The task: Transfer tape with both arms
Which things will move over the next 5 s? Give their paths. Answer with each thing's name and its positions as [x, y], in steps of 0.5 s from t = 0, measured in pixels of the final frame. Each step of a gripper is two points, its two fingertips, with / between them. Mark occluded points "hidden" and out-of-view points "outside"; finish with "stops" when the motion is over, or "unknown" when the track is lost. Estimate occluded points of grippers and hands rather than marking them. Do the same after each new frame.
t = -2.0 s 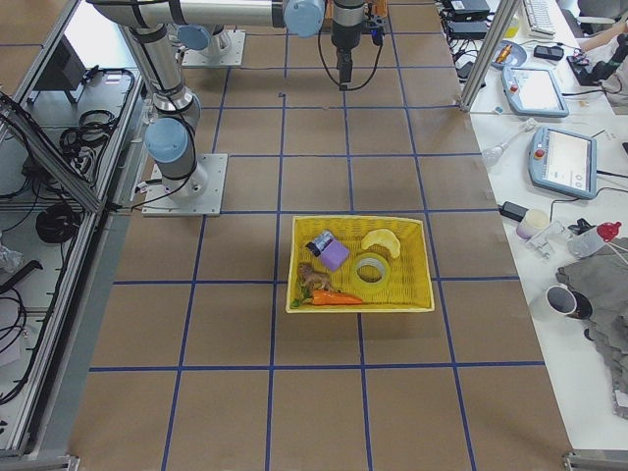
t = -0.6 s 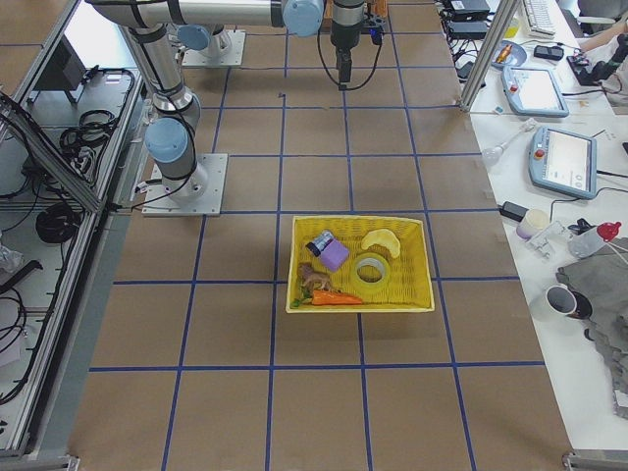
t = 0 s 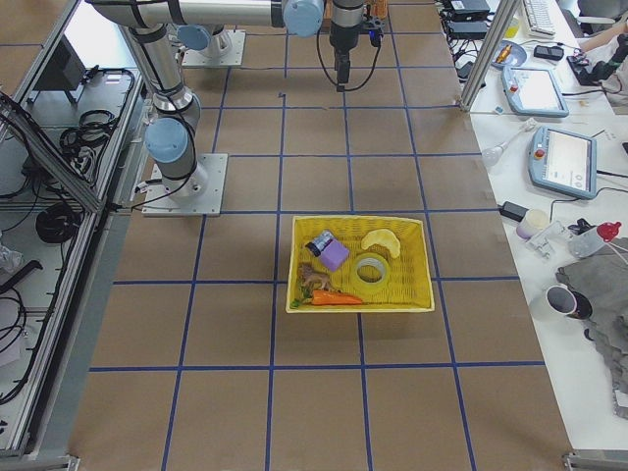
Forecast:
yellow tape roll: [370, 272] [370, 272] [370, 272] [370, 272] [370, 272] [370, 272] [370, 272] [370, 272] [370, 272] [370, 272] [376, 212]
robot's right gripper: [339, 71]/[340, 91] [338, 72]/[339, 91] [337, 73]/[339, 93] [337, 75]/[339, 94] [343, 93]/[349, 114] [361, 169]/[377, 191] [377, 244]/[396, 266] [374, 267]/[392, 289] [370, 271]/[386, 293] [374, 278]/[381, 288] [383, 250]/[388, 255]

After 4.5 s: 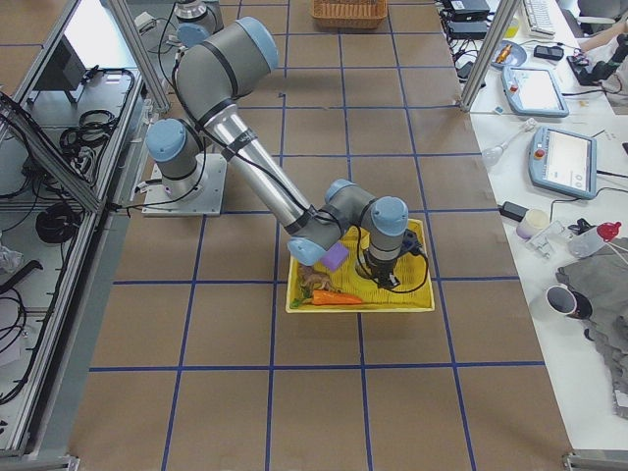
yellow tape roll: [370, 272] [376, 209] [383, 146] [375, 98] [367, 91] [358, 95] [353, 102] [351, 103] [352, 103] [358, 96] [370, 76]
robot's left gripper: outside outside outside outside outside outside/[332, 6] [331, 34]/[339, 44] [334, 66]/[348, 72] [339, 88]/[355, 93] [351, 90]/[357, 92] [365, 44]/[367, 46]
robot's right gripper: [375, 278]/[381, 288] [384, 247]/[388, 252] [391, 151]/[393, 156] [376, 99]/[377, 103] [368, 97]/[368, 101] [358, 101]/[358, 104] [354, 96]/[354, 107] [368, 89]/[367, 108] [349, 78]/[348, 98] [338, 76]/[337, 96] [337, 73]/[336, 93]

